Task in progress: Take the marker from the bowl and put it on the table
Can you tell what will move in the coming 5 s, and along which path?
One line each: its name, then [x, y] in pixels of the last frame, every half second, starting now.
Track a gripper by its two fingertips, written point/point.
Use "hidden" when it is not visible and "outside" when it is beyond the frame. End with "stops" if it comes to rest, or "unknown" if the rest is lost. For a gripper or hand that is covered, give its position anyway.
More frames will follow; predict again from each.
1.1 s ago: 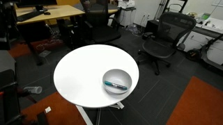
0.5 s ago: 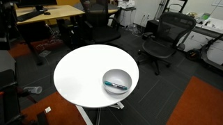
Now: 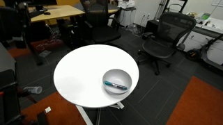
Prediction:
gripper: [24, 47]/[28, 36] [52, 47]/[58, 35] [80, 53]/[85, 41] [95, 59]/[101, 47] [106, 68]/[111, 56] [109, 75]/[114, 63] [114, 81]/[118, 69] [117, 86]/[120, 74] [117, 91]/[120, 79] [118, 90]/[119, 84] [118, 88]/[119, 85]

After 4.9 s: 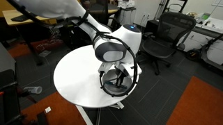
teal marker: [116, 85] [118, 81] [116, 69] [107, 57] [100, 53] [95, 58] [97, 63] [98, 68] [99, 70] stops
gripper: [118, 88]/[119, 85] [121, 84]/[121, 82] [121, 72]/[121, 70] [111, 58]/[111, 56] [104, 53]/[103, 51] [100, 58]/[98, 57] [100, 64]/[99, 63] [102, 67]/[100, 64] [105, 64]/[100, 58] [104, 55]/[98, 49] [101, 48]/[94, 42]

